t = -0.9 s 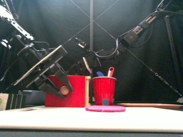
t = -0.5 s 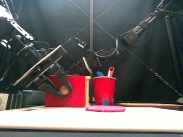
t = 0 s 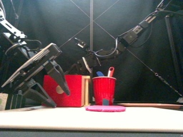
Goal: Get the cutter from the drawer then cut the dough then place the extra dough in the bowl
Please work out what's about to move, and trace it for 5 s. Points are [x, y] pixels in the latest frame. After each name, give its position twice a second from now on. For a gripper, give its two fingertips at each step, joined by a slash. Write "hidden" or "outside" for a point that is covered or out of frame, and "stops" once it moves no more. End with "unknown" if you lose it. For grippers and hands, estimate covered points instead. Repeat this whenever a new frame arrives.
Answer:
robot's left gripper: [50, 101]/[67, 87] [50, 93]/[68, 76] [32, 86]/[46, 69] [43, 78]/[53, 64] [43, 74]/[50, 60] [44, 61]/[49, 49] [45, 56]/[49, 44] [44, 55]/[47, 44] [46, 49]/[45, 36] [45, 49]/[44, 36] [45, 50]/[45, 37]
robot's right gripper: [67, 82]/[67, 82] [67, 82]/[67, 82] [67, 82]/[68, 82] [67, 81]/[67, 81] [70, 70]/[70, 70] [68, 65]/[69, 66] [66, 64]/[68, 67] [65, 70]/[69, 73] [66, 74]/[70, 77] [66, 78]/[70, 81] [69, 80]/[72, 82]

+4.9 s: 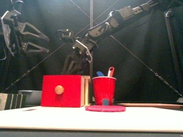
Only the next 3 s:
round metal cutter: hidden hidden hidden [65, 84] [76, 72] [90, 56] [100, 44]
robot's left gripper: [45, 50]/[45, 37] [45, 51]/[45, 38] [45, 52]/[45, 39] [45, 53]/[45, 40] [44, 54]/[45, 41] [44, 55]/[45, 43] [45, 57]/[48, 46]
robot's right gripper: [68, 79]/[71, 81] [70, 79]/[73, 82] [72, 82]/[74, 83] [68, 76]/[70, 77] [69, 64]/[70, 66] [76, 45]/[77, 47] [119, 37]/[118, 41]

